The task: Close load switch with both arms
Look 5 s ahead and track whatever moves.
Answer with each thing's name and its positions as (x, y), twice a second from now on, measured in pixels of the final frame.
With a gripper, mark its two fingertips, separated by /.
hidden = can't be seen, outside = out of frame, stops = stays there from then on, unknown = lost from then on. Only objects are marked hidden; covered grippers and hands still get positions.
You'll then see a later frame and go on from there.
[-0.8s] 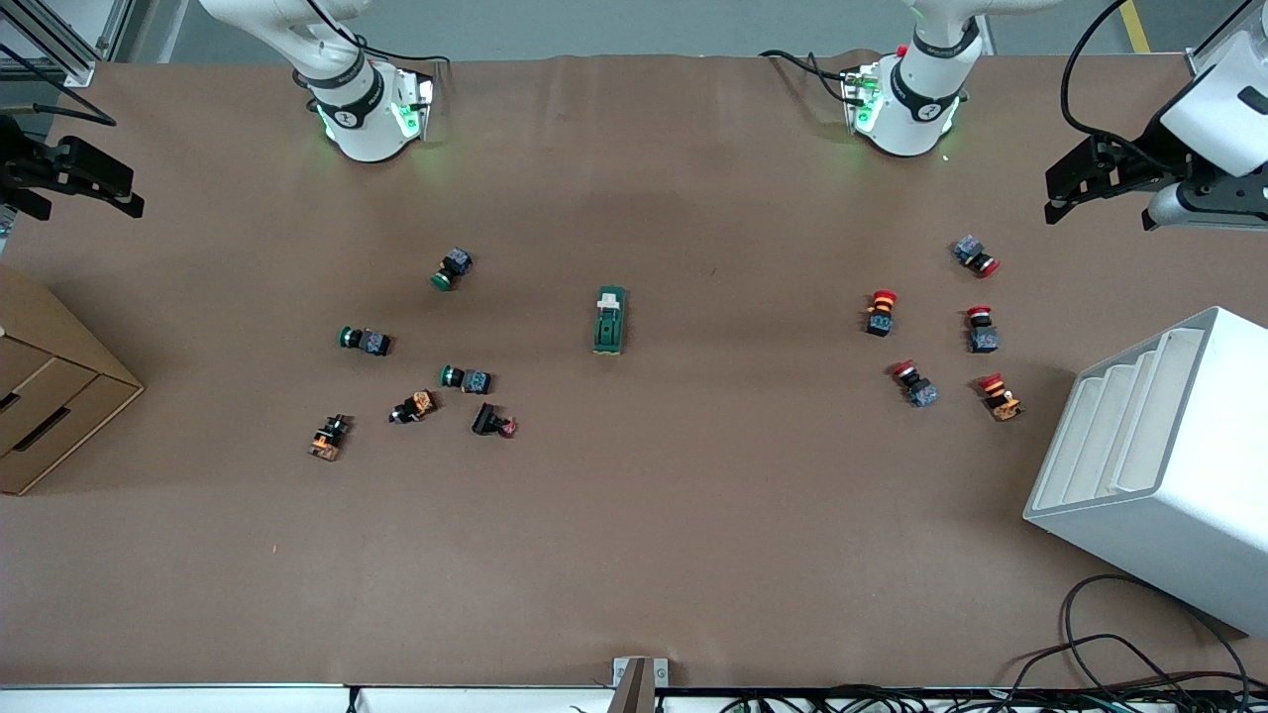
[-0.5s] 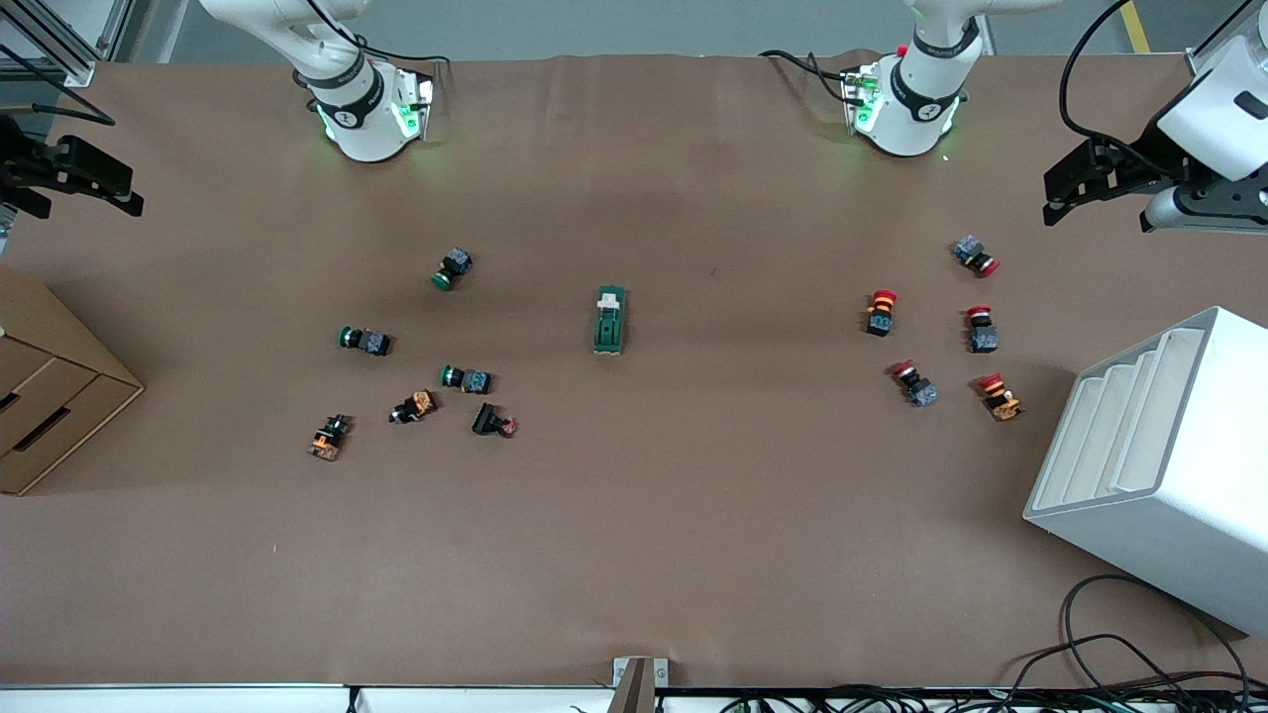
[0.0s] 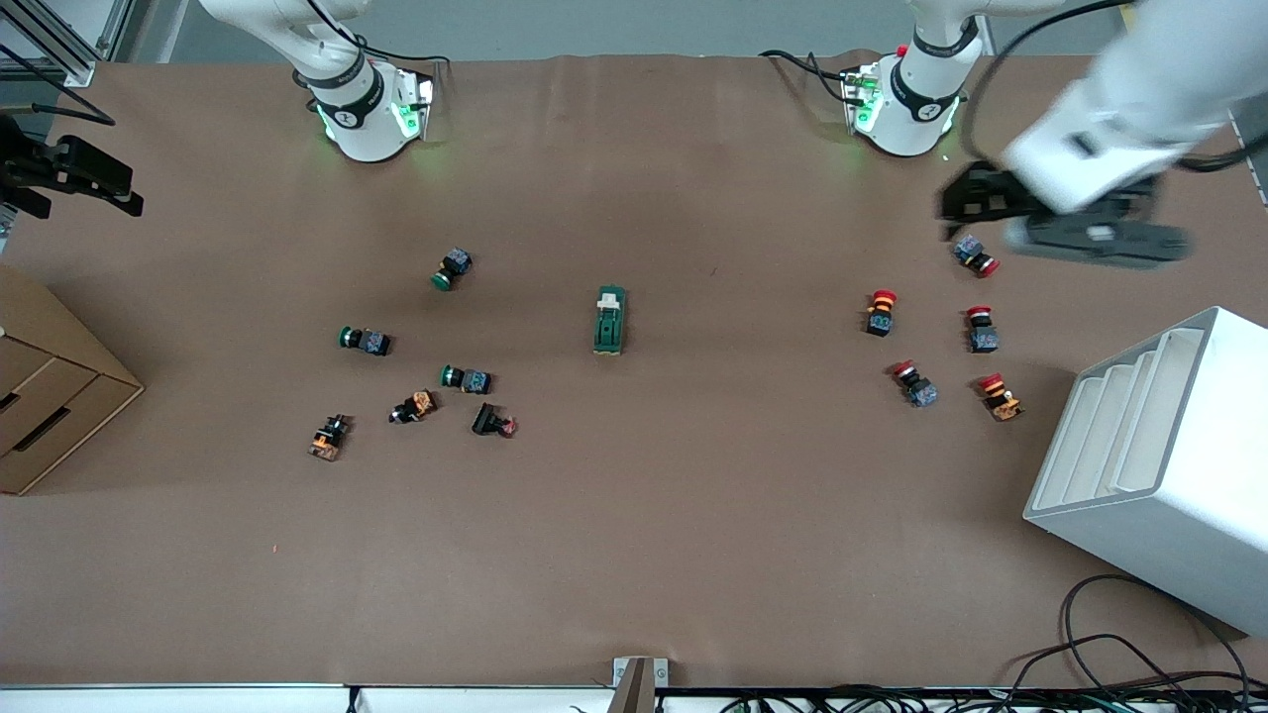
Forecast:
robot's left gripper: (953, 234)/(1038, 246) (728, 235)/(801, 235) (615, 246)/(676, 231) (585, 263)/(636, 242) (580, 273)/(626, 255) (589, 282)/(634, 271) (589, 283)/(635, 275) stops
robot's right gripper: (51, 210)/(137, 208) (40, 209)/(128, 206) (63, 245)/(146, 243) (110, 292)/(187, 297) (286, 308)/(346, 338) (435, 317)/(480, 357) (524, 296)/(562, 335) (581, 282)/(616, 319) (601, 286)/(634, 320) (606, 291)/(639, 324) (609, 296)/(641, 330)

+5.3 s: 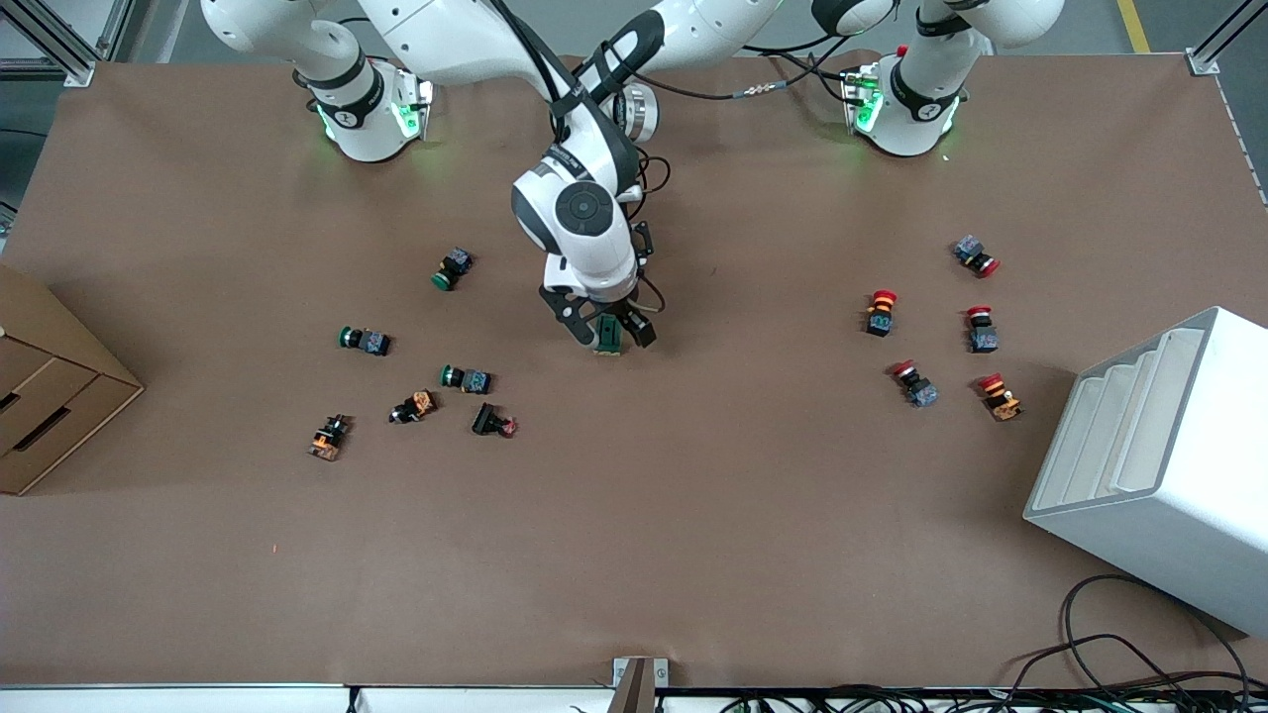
robot's left gripper: (591, 285)/(637, 281) (591, 285)/(637, 281) (591, 285)/(637, 281) (591, 285)/(637, 281) (591, 286)/(637, 281) (589, 292)/(635, 281) (575, 301)/(624, 286) (621, 309)/(687, 295) (736, 309)/(814, 299) (894, 298)/(982, 300) (1037, 251)/(1128, 258)
robot's right gripper: (609, 305)/(641, 340) (609, 324)/(639, 360) (610, 335)/(640, 371) (607, 345)/(638, 381) (593, 367)/(625, 404) (510, 411)/(553, 443) (350, 412)/(408, 427) (171, 370)/(240, 374) (129, 343)/(202, 347) (115, 316)/(192, 318) (94, 293)/(173, 295)

